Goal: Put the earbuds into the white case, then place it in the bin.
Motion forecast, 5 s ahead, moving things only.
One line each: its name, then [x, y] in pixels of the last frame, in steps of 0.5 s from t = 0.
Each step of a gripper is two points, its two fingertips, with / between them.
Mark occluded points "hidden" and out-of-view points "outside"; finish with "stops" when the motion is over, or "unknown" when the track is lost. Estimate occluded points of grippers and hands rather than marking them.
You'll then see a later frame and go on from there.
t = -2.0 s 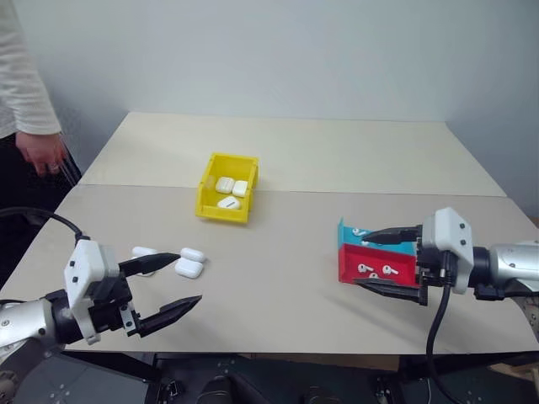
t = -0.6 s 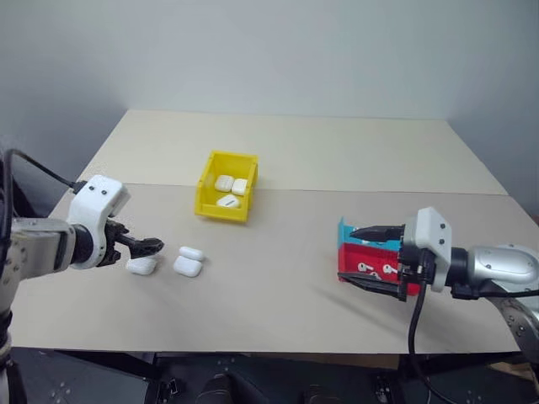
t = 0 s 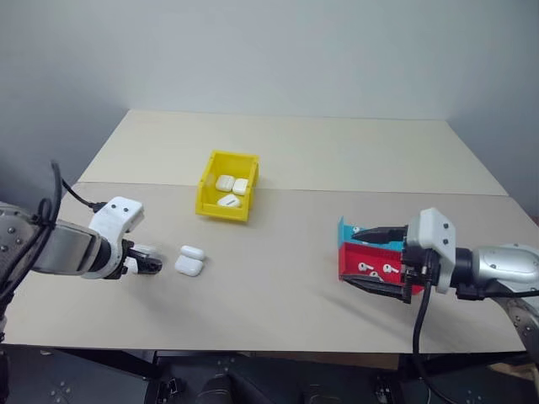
white earbud charging case: [144, 261] [144, 261] [144, 261] [147, 260] [150, 259] [150, 238] [156, 182] [258, 179] [281, 200] [311, 213] [321, 216]
left gripper: [157, 260]/[162, 267] [156, 251]/[160, 261] [162, 252]/[152, 268] [164, 252]/[146, 267] [162, 253]/[149, 267] [154, 235]/[160, 246] [145, 183]/[180, 191] [247, 173]/[276, 198] [275, 191]/[297, 223] [305, 205]/[327, 236] [315, 210]/[339, 241]
right gripper: [351, 236]/[342, 277] [353, 232]/[342, 274] [353, 231]/[341, 272] [352, 231]/[339, 271] [353, 232]/[341, 272] [352, 231]/[341, 271] [348, 226]/[336, 264] [340, 214]/[330, 250] [357, 218]/[349, 254] [379, 236]/[374, 266] [383, 252]/[373, 275]

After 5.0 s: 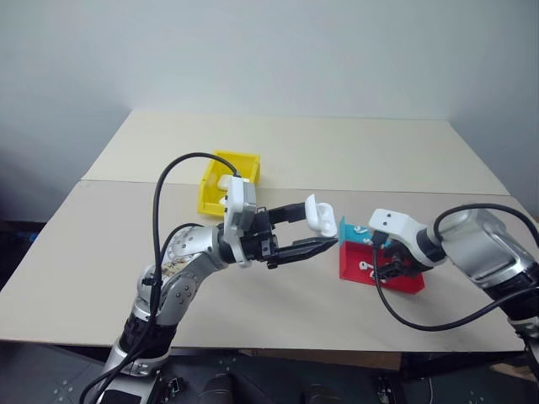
white earbud: [376, 276] [376, 276] hidden hidden [358, 203] [349, 199] [336, 203] [325, 209] [320, 210] [316, 210] [316, 210]
left gripper: [315, 210]/[339, 241] [315, 208]/[339, 238] [313, 210]/[337, 241] [312, 210]/[335, 241] [312, 210]/[334, 241] [314, 210]/[334, 242] [315, 210]/[336, 242] [317, 210]/[337, 242] [312, 210]/[332, 241] stops
right gripper: [383, 252]/[373, 275] [380, 262]/[371, 279] [375, 273]/[371, 277] [376, 269]/[373, 274] [360, 213]/[355, 220] [347, 193]/[342, 202] [335, 194]/[329, 206] [328, 194]/[318, 217] [357, 207]/[347, 225] [386, 219]/[376, 233] [383, 222]/[387, 236]

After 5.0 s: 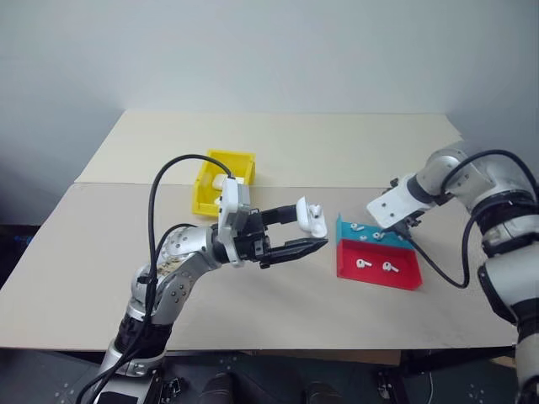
white earbud charging case: [312, 218] [312, 218] [308, 217] [307, 218] [306, 217] [306, 217] [306, 217] [303, 216] [304, 216] [305, 215] [299, 208]
white earbud: [316, 210] [317, 210] [312, 210] [310, 210] [309, 209] [309, 209] [309, 210] [307, 209] [307, 208] [307, 207] [302, 200]
white earbud: [381, 238] hidden hidden hidden hidden [384, 237] [384, 237] [384, 237] [384, 237] [382, 237] [376, 194]
left gripper: [307, 211]/[328, 241] [307, 211]/[330, 240] [302, 210]/[326, 239] [301, 211]/[325, 239] [300, 210]/[324, 238] [300, 210]/[323, 239] [300, 210]/[323, 240] [297, 210]/[322, 238] [298, 210]/[323, 238] [298, 209]/[323, 237] [292, 201]/[317, 231]
right gripper: [383, 222]/[387, 236] [379, 227]/[388, 241] [376, 230]/[387, 242] [377, 232]/[389, 244] [375, 229]/[392, 241] [368, 225]/[396, 235] [378, 228]/[387, 236] [379, 234]/[386, 240] [379, 235]/[384, 241] [378, 236]/[382, 241] [375, 189]/[372, 198]

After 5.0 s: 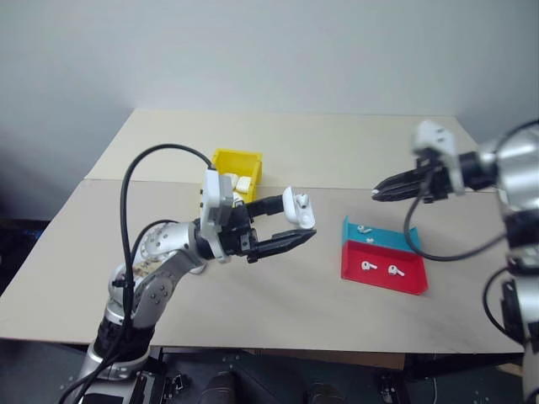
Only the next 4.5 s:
white earbud charging case: [299, 208] [301, 209] [307, 212] [313, 215] [313, 214] [313, 215] [321, 218] [329, 221] [296, 191] [254, 148]
white earbud: [302, 200] [305, 201] [312, 204] [318, 206] [318, 206] [318, 208] [326, 212] [338, 216] hidden hidden
white earbud: [376, 194] [356, 206] [336, 212] [321, 218] [321, 220] [320, 223] [327, 226] [339, 228] hidden hidden
left gripper: [292, 201]/[317, 231] [295, 202]/[317, 233] [302, 205]/[324, 236] [308, 207]/[329, 239] [308, 207]/[329, 238] [308, 208]/[328, 239] [315, 212]/[335, 240] [322, 211]/[341, 241] [287, 182]/[308, 206] [240, 144]/[269, 157]
right gripper: [375, 189]/[372, 198] [355, 200]/[352, 209] [336, 203]/[332, 212] [323, 208]/[318, 217] [323, 209]/[319, 224] [333, 205]/[332, 220] [322, 201]/[322, 205] [298, 206]/[298, 211] [325, 209]/[325, 212] [335, 217]/[335, 221]

